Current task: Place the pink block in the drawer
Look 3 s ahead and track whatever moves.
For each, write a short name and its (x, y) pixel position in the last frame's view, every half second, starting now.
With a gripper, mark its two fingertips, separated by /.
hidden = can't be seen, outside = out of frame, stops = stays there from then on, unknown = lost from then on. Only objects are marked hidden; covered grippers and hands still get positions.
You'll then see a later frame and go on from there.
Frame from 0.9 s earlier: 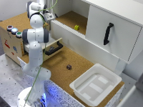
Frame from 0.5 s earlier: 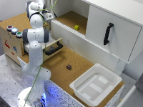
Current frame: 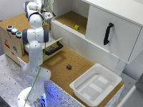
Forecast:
pink block: hidden hidden hidden (43, 29) (43, 33) (43, 37) (43, 40)
gripper: (41, 23)/(35, 25) (39, 23)/(36, 24) (40, 22)/(38, 23) (44, 25)/(42, 26) (45, 30)/(42, 31) (45, 35)/(43, 37) (45, 38)/(44, 39)

